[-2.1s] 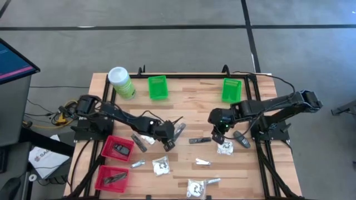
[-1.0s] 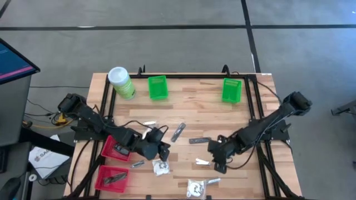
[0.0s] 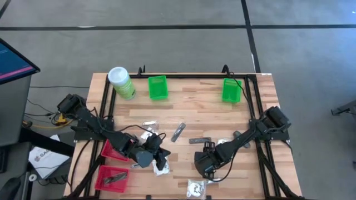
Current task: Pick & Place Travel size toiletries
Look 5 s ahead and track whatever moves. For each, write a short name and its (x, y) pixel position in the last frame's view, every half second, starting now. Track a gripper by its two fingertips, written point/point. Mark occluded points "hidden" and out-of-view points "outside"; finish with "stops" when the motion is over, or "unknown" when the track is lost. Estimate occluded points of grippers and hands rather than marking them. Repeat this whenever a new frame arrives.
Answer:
robot's left gripper: (170, 153)/(170, 153) (171, 153)/(171, 153) (172, 153)/(172, 153) (172, 152)/(172, 152) (172, 152)/(172, 152) (172, 152)/(172, 152) (172, 151)/(172, 151) (172, 151)/(172, 151) (165, 150)/(165, 150) (158, 111)/(158, 111) (163, 104)/(163, 104)
robot's right gripper: (202, 166)/(203, 156) (202, 169)/(203, 159) (201, 167)/(201, 158) (200, 163)/(200, 161) (200, 163)/(200, 162) (201, 161)/(201, 161) (194, 150)/(194, 150) (193, 123)/(193, 123) (200, 91)/(200, 91) (206, 75)/(206, 75) (213, 80)/(213, 80)

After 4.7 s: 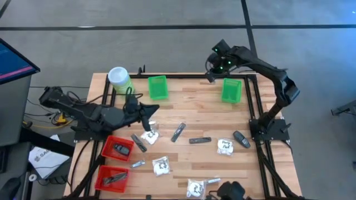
small packet of white tubes: (212, 81) (219, 82) (231, 84) (235, 92) (234, 93) (233, 93) hidden hidden hidden (233, 93) (233, 93)
robot's left gripper: (159, 106)/(159, 106) (165, 104)/(165, 104) (165, 104)/(165, 104) (165, 103)/(165, 103) (165, 102)/(165, 102) (165, 101)/(165, 101) (166, 102)/(166, 102) (171, 126)/(171, 126) (161, 158)/(161, 158) (151, 173)/(151, 173) (156, 169)/(156, 169)
robot's right gripper: (209, 77)/(209, 77) (217, 80)/(217, 80) (232, 80)/(232, 80) (235, 90)/(235, 90) (234, 90)/(236, 89) (226, 86)/(229, 85) (215, 86)/(218, 84) (207, 108)/(208, 105) (198, 123)/(200, 121) (185, 151)/(187, 149) (179, 160)/(182, 159)

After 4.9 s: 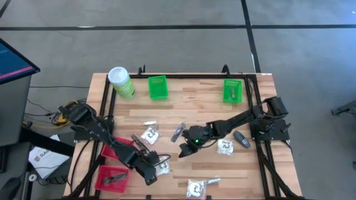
white vanity pack bag: (161, 166) (167, 164) (173, 160) (177, 155) (177, 156) (176, 157) (176, 157) (176, 156) (177, 152) (180, 121) (194, 124)
robot's left gripper: (154, 170)/(154, 170) (164, 169)/(164, 170) (169, 163)/(169, 163) (171, 160)/(171, 160) (172, 160)/(172, 160) (172, 160)/(172, 160) (171, 161)/(171, 161) (171, 161)/(171, 161) (171, 160)/(171, 160) (170, 144)/(170, 144) (170, 129)/(171, 129)
robot's right gripper: (179, 158)/(181, 157) (177, 159)/(181, 158) (179, 156)/(184, 155) (181, 150)/(187, 149) (176, 154)/(181, 154) (175, 154)/(178, 154) (176, 162)/(179, 161) (177, 161)/(179, 160) (179, 153)/(179, 152) (181, 124)/(181, 124) (197, 129)/(197, 129)

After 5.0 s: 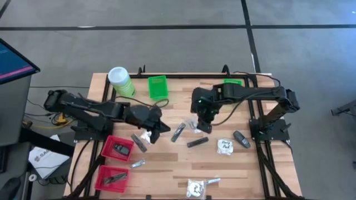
white vanity pack bag: (194, 124) (192, 131) (190, 137) (188, 144) (188, 145) (186, 147) (184, 143) (180, 127) (173, 109) (172, 107) (170, 100)
robot's left gripper: (170, 129)/(171, 129) (174, 127)/(173, 133) (180, 137)/(178, 144) (184, 136)/(182, 143) (186, 138)/(184, 143) (184, 143)/(183, 144) (183, 141)/(183, 141) (176, 122)/(176, 122) (164, 102)/(164, 102) (164, 104)/(164, 104) (162, 100)/(162, 100)
robot's right gripper: (197, 129)/(197, 129) (193, 143)/(193, 143) (191, 144)/(191, 144) (192, 146)/(192, 146) (192, 146)/(192, 146) (192, 147)/(192, 147) (193, 144)/(192, 139) (189, 113)/(187, 104) (182, 107)/(179, 99) (186, 108)/(185, 99) (186, 109)/(184, 104)

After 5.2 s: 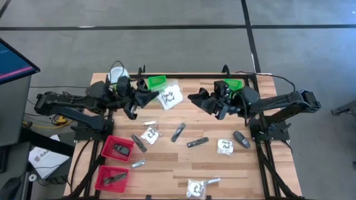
white vanity pack bag: (169, 95) (168, 85) (168, 87) (175, 92) (175, 92) (176, 107) (179, 121) (179, 121) (178, 121) (178, 123) (165, 101)
robot's left gripper: (159, 92)/(159, 92) (158, 83)/(158, 83) (157, 85)/(157, 85) (165, 91)/(165, 91) (165, 89)/(165, 89) (162, 98)/(160, 101) (172, 113)/(169, 118) (175, 120)/(172, 124) (174, 118)/(173, 119) (172, 116)/(172, 116) (165, 99)/(165, 99)
robot's right gripper: (192, 101)/(187, 97) (181, 104)/(177, 101) (178, 100)/(175, 97) (179, 98)/(176, 95) (178, 98)/(177, 97) (178, 112)/(178, 112) (182, 125)/(182, 125) (182, 124)/(182, 124) (183, 126)/(182, 126) (187, 123)/(186, 122) (198, 119)/(193, 115)

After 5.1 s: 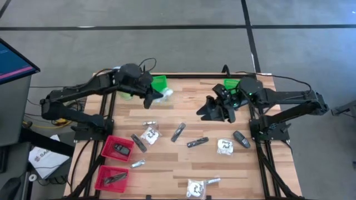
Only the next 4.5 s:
white vanity pack bag: (162, 95) (160, 86) (157, 79) stops
robot's left gripper: (163, 95)/(163, 95) (161, 84)/(161, 84) (155, 75)/(155, 75) (155, 77)/(155, 77) (155, 76)/(155, 76) (155, 73)/(155, 74) (155, 60)/(156, 65) (171, 84)/(173, 88) (181, 117)/(181, 117) (185, 143)/(185, 143)
robot's right gripper: (201, 119)/(196, 115) (202, 101)/(200, 96) (202, 87)/(202, 83) (199, 81)/(200, 77) (196, 82)/(197, 79) (196, 82)/(197, 79) (196, 82)/(197, 79) (197, 89)/(198, 86) (204, 102)/(206, 99) (214, 121)/(218, 116)

